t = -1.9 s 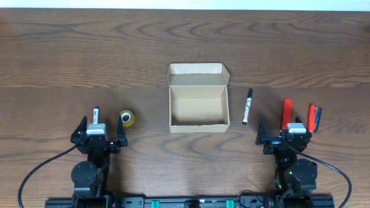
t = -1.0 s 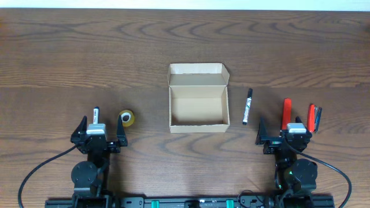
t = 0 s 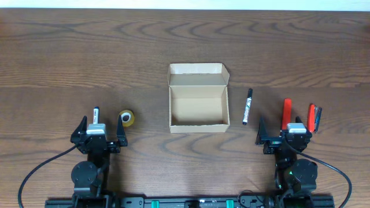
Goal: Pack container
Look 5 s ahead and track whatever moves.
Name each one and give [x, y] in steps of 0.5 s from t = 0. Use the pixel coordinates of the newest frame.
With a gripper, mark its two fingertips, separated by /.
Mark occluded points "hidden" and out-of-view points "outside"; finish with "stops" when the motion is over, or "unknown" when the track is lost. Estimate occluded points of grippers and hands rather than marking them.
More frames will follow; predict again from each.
black and white marker: [247, 106] [247, 106] [247, 106] [247, 106] [247, 106] [247, 106] [247, 106] [247, 106] [250, 107] [255, 107] [236, 107]
robot's right gripper: [263, 118]/[294, 118] [264, 107]/[294, 109] [253, 67]/[282, 68] [245, 87]/[271, 90] [240, 99]/[264, 105] [240, 100]/[264, 107] [241, 104]/[266, 110] [242, 105]/[266, 111] [243, 107]/[268, 113] [254, 109]/[254, 109] [251, 104]/[251, 104]

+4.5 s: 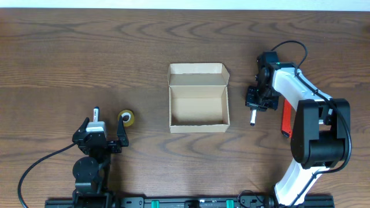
black and white marker: [255, 107] [236, 107] [217, 106] [198, 105] [198, 112] [199, 119] [201, 121] stops
robot's right gripper: [254, 109]/[254, 109] [251, 104]/[251, 104] [222, 83]/[222, 83] [198, 105]/[198, 105] [200, 115]/[200, 115] [202, 123]/[200, 112] [200, 95]/[208, 74] [283, 67]/[314, 71] [284, 99]/[310, 109] [276, 111]/[300, 120] [275, 114]/[299, 122]

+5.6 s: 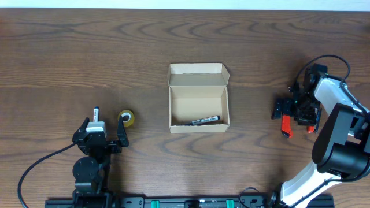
red utility knife: [287, 118] [287, 118] [288, 118] [277, 117] [243, 111] [209, 105] [202, 108] stops
robot's right gripper: [275, 117]/[298, 123] [276, 118]/[299, 123] [286, 120]/[293, 122] [281, 116]/[282, 116] [221, 81]/[221, 81] [206, 104]/[206, 104] [205, 111]/[204, 111] [205, 109]/[205, 103] [250, 80]/[277, 70] [326, 82]/[357, 93] [307, 110]/[333, 121]

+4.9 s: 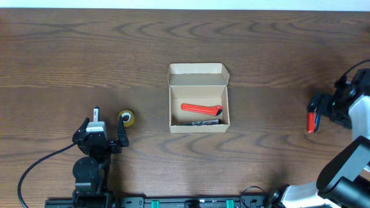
red utility knife: [202, 109] [202, 109] [202, 109] [202, 109] [202, 109] [202, 109] [207, 113] [211, 113] stops
red stapler: [314, 118] [314, 118] [314, 118] [309, 117] [268, 94] [222, 81] [227, 97] [234, 96] stops
open cardboard box: [199, 99] [199, 99] [199, 99] [199, 99] [199, 99] [199, 99] [210, 99] stops
robot's right gripper: [310, 107]/[336, 118] [302, 111]/[327, 122] [300, 115]/[322, 123] [311, 118]/[312, 118] [276, 88]/[277, 88] [214, 85]/[214, 84] [209, 102]/[209, 102] [204, 106]/[204, 106] [202, 91]/[202, 91] [226, 83]/[226, 83] [232, 87]/[232, 87]

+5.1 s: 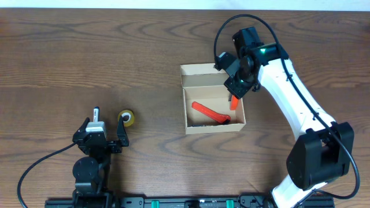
red stapler: [234, 96] [234, 96] [234, 96] [234, 96] [218, 102] [214, 103] stops
robot's left gripper: [90, 119]/[120, 118] [90, 119]/[120, 118] [90, 119]/[120, 118] [90, 119]/[120, 118] [90, 119]/[120, 118] [90, 119]/[120, 118] [83, 126]/[113, 120] [86, 108]/[117, 101] [112, 108]/[140, 106] [118, 109]/[144, 108] [125, 109]/[151, 109]
robot's right gripper: [233, 88]/[233, 88] [239, 90]/[239, 90] [240, 94]/[240, 94] [239, 94]/[239, 94] [237, 99]/[237, 99] [224, 89]/[232, 83] [243, 44]/[266, 39] [298, 49]/[325, 55] [299, 54]/[327, 61] [292, 63]/[320, 70] [293, 62]/[321, 69]

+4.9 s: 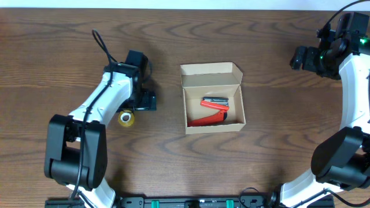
yellow tape roll: [127, 118] [127, 118] [127, 118] [127, 118] [127, 118] [128, 120] [138, 108] [145, 99] hidden hidden hidden
robot's left gripper: [123, 109]/[149, 108] [124, 111]/[151, 111] [128, 119]/[155, 119] [131, 119]/[157, 119] [130, 117]/[156, 117] [127, 120]/[153, 118] [144, 123]/[145, 122] [157, 73]/[158, 73] [209, 95]/[209, 97] [213, 110]/[213, 111] [207, 116]/[207, 124]

